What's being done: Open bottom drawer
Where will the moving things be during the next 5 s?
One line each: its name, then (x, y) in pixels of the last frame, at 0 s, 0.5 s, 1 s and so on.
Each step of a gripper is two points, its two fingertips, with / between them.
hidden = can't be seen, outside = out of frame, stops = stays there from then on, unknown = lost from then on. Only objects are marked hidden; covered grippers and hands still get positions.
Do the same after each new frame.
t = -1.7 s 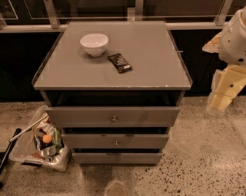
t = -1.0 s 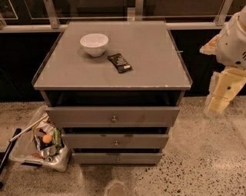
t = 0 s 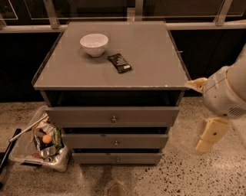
robot gripper with yellow fingers: (185, 84)/(198, 154) (177, 94)/(187, 161) (171, 100)/(180, 162) (168, 104)/(174, 160) (162, 110)/(168, 163) (156, 117)/(162, 168) (153, 121)/(157, 170) (150, 128)/(153, 174) (148, 140)/(149, 182) (146, 144)/(144, 185) (145, 147)/(141, 186)

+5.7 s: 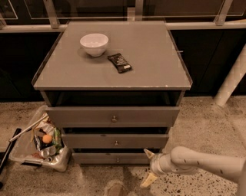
robot gripper with yellow fingers: (144, 149)/(141, 187) (143, 149)/(140, 185) (142, 149)/(139, 184) (141, 149)/(139, 183) (141, 149)/(139, 181) (141, 149)/(140, 180) (141, 149)/(140, 179) (142, 149)/(140, 177) (143, 149)/(140, 175) (142, 149)/(139, 171) (138, 149)/(137, 164)

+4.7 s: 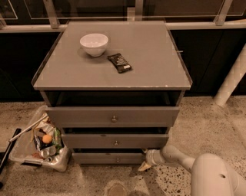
grey drawer with metal knob: (117, 157) (117, 158) (117, 160) (117, 162) (117, 163) stops
robot gripper with yellow fingers: (142, 149)/(138, 170) (138, 150)/(137, 162) (138, 155)/(137, 164) (139, 159)/(138, 168) (140, 162)/(139, 169) (141, 162)/(140, 171) (142, 157)/(141, 175) (144, 151)/(143, 183) (142, 151)/(142, 184) (140, 157)/(139, 177) (141, 162)/(140, 174)

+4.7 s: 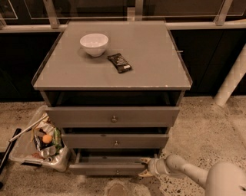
grey drawer with metal knob: (116, 163) (116, 164) (116, 165) (116, 166) (116, 167) (116, 167) (116, 167) (116, 167) (116, 168) (116, 170) (116, 171)
robot gripper with yellow fingers: (140, 159)/(138, 175) (142, 163)/(141, 174) (143, 167)/(143, 174) (144, 170)/(144, 176) (146, 168)/(145, 180) (148, 162)/(146, 188) (146, 160)/(145, 194) (143, 163)/(142, 193) (142, 168)/(140, 185) (143, 174)/(142, 186) (144, 177)/(142, 188)

